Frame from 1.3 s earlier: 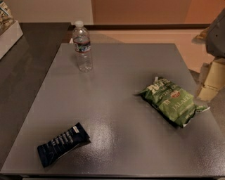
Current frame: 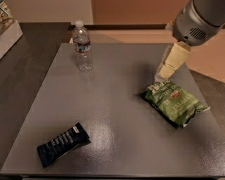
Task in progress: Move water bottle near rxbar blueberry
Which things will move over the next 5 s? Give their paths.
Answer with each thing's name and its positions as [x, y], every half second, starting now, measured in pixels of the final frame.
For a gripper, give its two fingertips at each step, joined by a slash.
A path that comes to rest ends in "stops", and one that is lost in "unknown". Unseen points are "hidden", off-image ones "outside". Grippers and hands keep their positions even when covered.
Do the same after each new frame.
clear plastic water bottle: [83, 47] [83, 47] [83, 47] [83, 47] [83, 47] [83, 47] [83, 47] [83, 47] [84, 48] [87, 48] [89, 49]
robot gripper: [159, 79]/[160, 68] [138, 70]/[140, 59] [117, 60]/[119, 50] [102, 56]/[104, 46] [90, 53]/[93, 44] [85, 53]/[87, 43] [79, 54]/[83, 43] [74, 54]/[78, 43] [75, 52]/[78, 42] [78, 49]/[81, 40] [81, 47]/[83, 39]

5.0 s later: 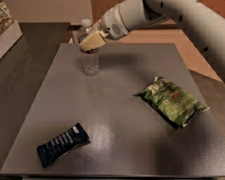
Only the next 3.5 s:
clear plastic water bottle: [89, 49] [93, 53] [97, 58] [90, 68] [82, 78] [76, 88] [71, 93] [67, 95]
robot gripper: [81, 47]/[83, 39] [86, 52]/[88, 42] [91, 57]/[92, 45] [84, 68]/[84, 55] [77, 79]/[76, 64] [70, 89]/[69, 72] [65, 95]/[64, 78] [61, 98]/[59, 81]

